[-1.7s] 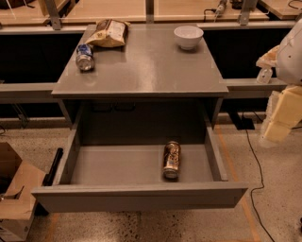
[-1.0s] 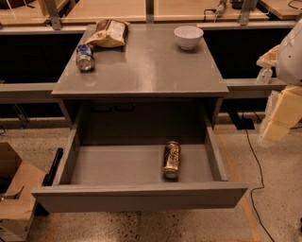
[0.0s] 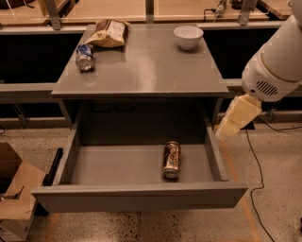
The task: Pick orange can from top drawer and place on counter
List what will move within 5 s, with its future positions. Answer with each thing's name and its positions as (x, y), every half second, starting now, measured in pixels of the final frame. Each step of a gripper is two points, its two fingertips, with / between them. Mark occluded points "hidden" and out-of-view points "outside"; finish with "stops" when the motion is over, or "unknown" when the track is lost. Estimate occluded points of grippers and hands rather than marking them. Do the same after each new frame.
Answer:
robot gripper: (220, 137)/(223, 125) (212, 142)/(215, 130) (197, 148)/(201, 137) (181, 154)/(186, 144) (173, 158)/(178, 148) (168, 160)/(173, 151) (161, 159)/(169, 151) (154, 160)/(168, 153) (155, 161)/(175, 157) (159, 162)/(178, 159) (161, 159)/(180, 155)

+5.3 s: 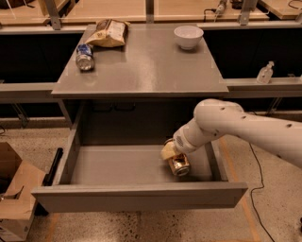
orange can: (177, 157) (189, 132) (200, 104) (204, 95) (201, 90) (197, 70) (191, 52) (190, 47) (188, 51) (184, 57) (179, 62)
robot gripper: (163, 156)/(182, 152) (173, 132)/(192, 125) (183, 105)/(199, 95) (187, 96)/(203, 85) (184, 91)/(201, 80) (180, 71)/(196, 61) (175, 54)/(190, 45) (175, 49)/(190, 39) (174, 52)/(189, 43) (169, 58)/(183, 49) (163, 62)/(176, 55)

